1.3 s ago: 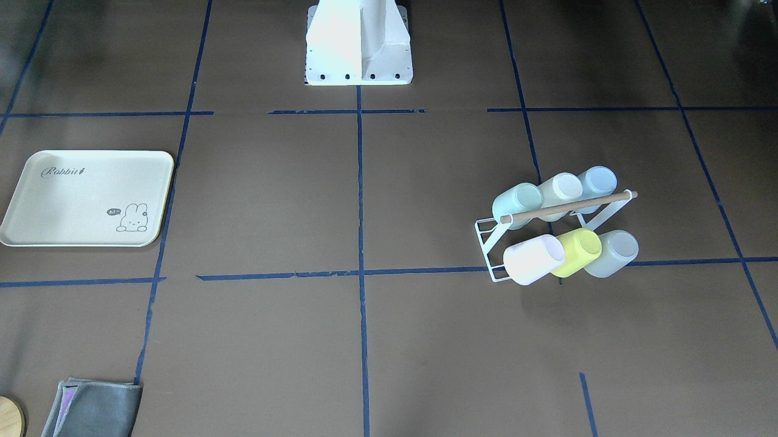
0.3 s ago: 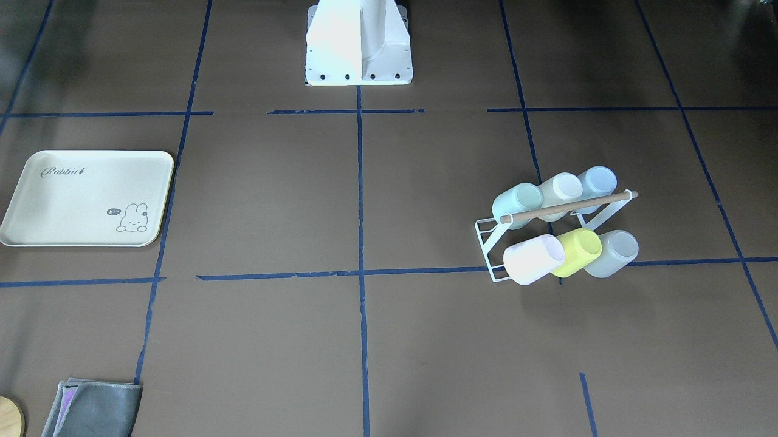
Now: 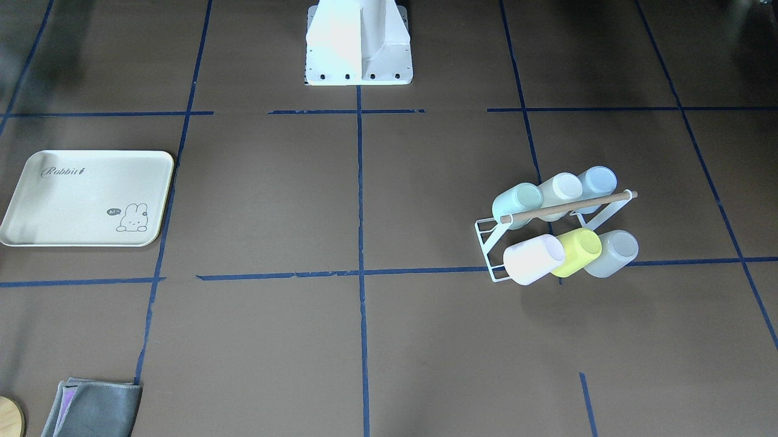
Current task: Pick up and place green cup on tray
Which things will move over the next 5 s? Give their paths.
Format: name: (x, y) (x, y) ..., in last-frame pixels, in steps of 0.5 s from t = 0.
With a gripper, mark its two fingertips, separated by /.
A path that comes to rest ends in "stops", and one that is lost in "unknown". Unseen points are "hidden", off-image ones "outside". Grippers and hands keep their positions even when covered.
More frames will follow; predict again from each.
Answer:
white rabbit tray: (88, 198) (88, 198) (88, 198) (88, 198) (88, 198) (88, 197) (92, 193) (112, 190) (148, 201) (217, 206) (290, 205)
robot's right gripper: outside (16, 186)/outside (25, 188)/outside (22, 189)/(3, 190) (25, 189)/(8, 190) (24, 189)/(12, 190) (20, 189)/(18, 189) (36, 183)/(34, 184) (63, 191)/(61, 191) (145, 201)/(144, 201) (235, 199)/(234, 199)

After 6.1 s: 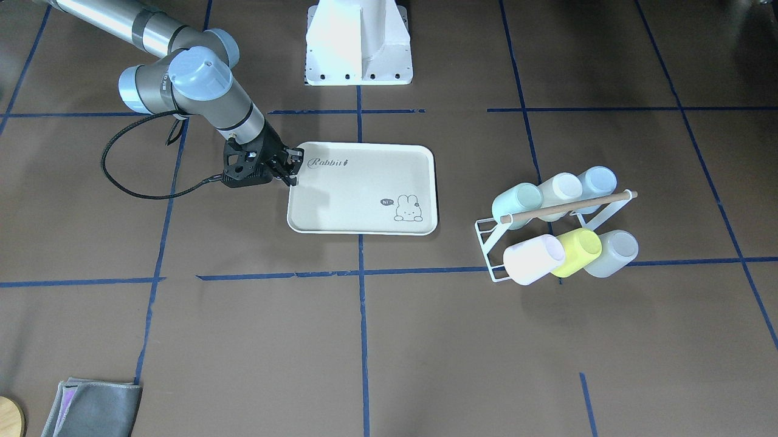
robot's left gripper: outside outside outside outside outside outside outside outside outside/(742, 188) (742, 220)/(685, 183) (659, 213)/(616, 175)
robot's right gripper: (291, 184)/(289, 184) (294, 185)/(273, 187) (236, 200)/(191, 205) (81, 215)/(25, 226) outside outside outside outside outside outside outside

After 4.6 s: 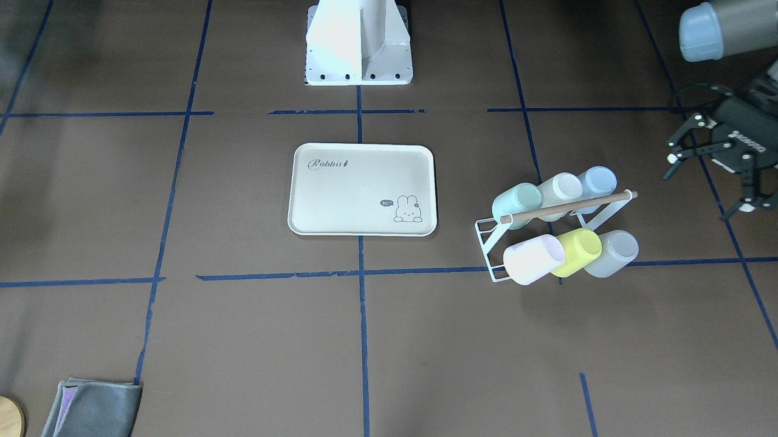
robot's left gripper: (720, 220)/(666, 182) (651, 207)/(610, 171) (611, 185)/(590, 153) (600, 175)/(604, 141) (552, 175)/(570, 144) (532, 183)/(556, 153) (525, 201)/(549, 172) (521, 205)/(546, 177) (517, 210)/(542, 182) (515, 222)/(539, 195) (512, 227)/(534, 200)

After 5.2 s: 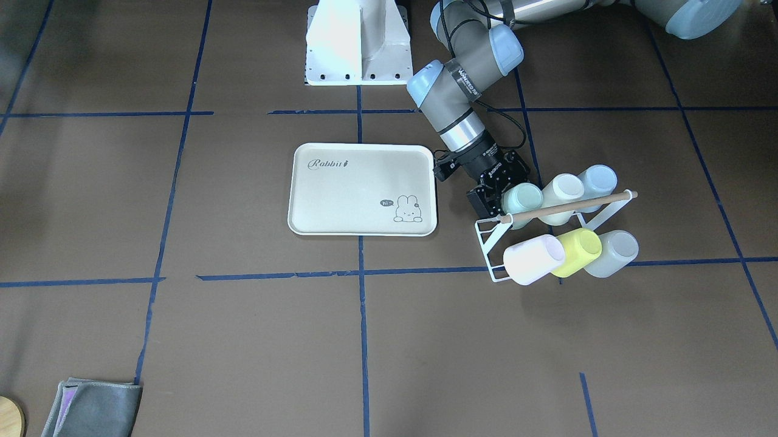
green cup: (520, 204) (522, 204) (523, 204) (528, 194) (546, 170) (556, 148) (542, 129) (507, 114) (458, 111) (421, 121) (406, 142)
robot's left gripper: (510, 229)/(532, 202) (508, 230)/(530, 205) (512, 229)/(528, 210) (514, 223)/(530, 205) (532, 205)/(549, 187) (544, 173)/(562, 157) (533, 155)/(539, 143) (496, 137)/(481, 128) (455, 129)/(429, 119) (406, 146)/(377, 130) (388, 167)/(361, 148)

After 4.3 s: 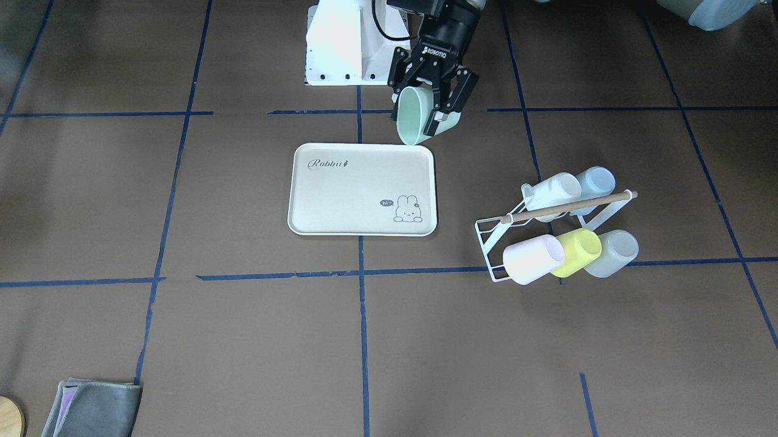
green cup: (427, 114) (411, 135) (396, 156) (382, 167) (369, 170) stops
robot's left gripper: (422, 138)/(393, 124) (392, 160)/(364, 141) (386, 179)/(361, 161) (381, 189)/(359, 171) (368, 191)/(347, 173) (362, 193)/(339, 176) (365, 193)/(339, 174) stops

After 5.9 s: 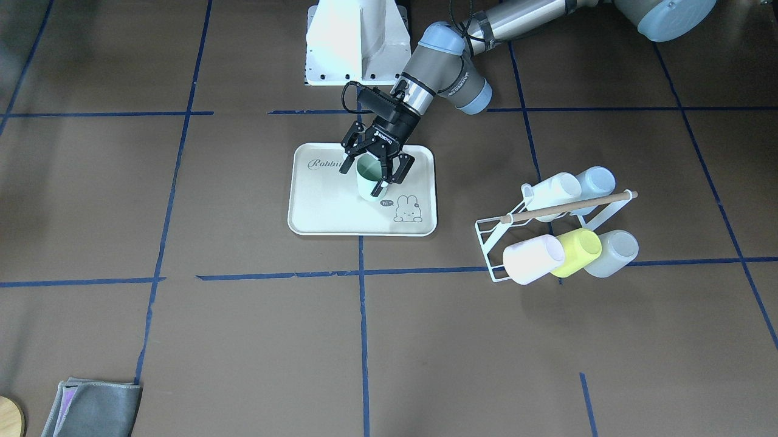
robot's left gripper: (370, 196)/(342, 174) (368, 194)/(340, 173) (363, 187)/(333, 164) (373, 197)/(343, 172) (407, 195)/(378, 169) (478, 191)/(450, 166) (571, 219)/(531, 189) (761, 254)/(694, 223) outside outside outside

